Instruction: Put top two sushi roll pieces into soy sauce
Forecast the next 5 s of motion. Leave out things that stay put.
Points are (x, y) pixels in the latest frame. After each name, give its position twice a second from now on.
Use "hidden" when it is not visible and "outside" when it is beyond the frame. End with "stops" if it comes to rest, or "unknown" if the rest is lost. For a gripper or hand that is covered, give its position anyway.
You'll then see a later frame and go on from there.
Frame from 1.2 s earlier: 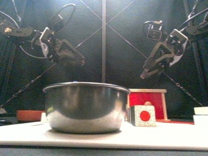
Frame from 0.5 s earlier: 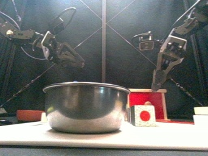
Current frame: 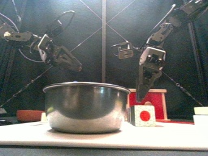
sushi roll piece with red centre: (136, 115) (136, 115) (136, 115) (136, 115) (129, 102) (121, 90) (113, 77) hidden hidden hidden hidden
robot's left gripper: (72, 62) (70, 64) (70, 65) (68, 67) (68, 68) (68, 68) (68, 67) (67, 69) (65, 71) (64, 73) (63, 74)
robot's right gripper: (141, 91) (135, 98) (135, 99) (135, 104) (134, 100) (123, 61) (114, 66) (113, 73) (125, 65) (138, 92) (139, 101)

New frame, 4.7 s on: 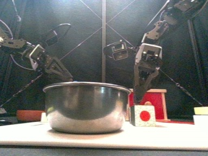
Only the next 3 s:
sushi roll piece with green centre: (139, 116) (139, 116) hidden (103, 83) (98, 88) (94, 92) (94, 92)
robot's left gripper: (64, 73) (62, 75) (61, 76) (62, 75) (62, 74) (62, 69) (62, 57)
robot's right gripper: (138, 93) (138, 104) (123, 83) (109, 61) (107, 74) (113, 48) (135, 59)

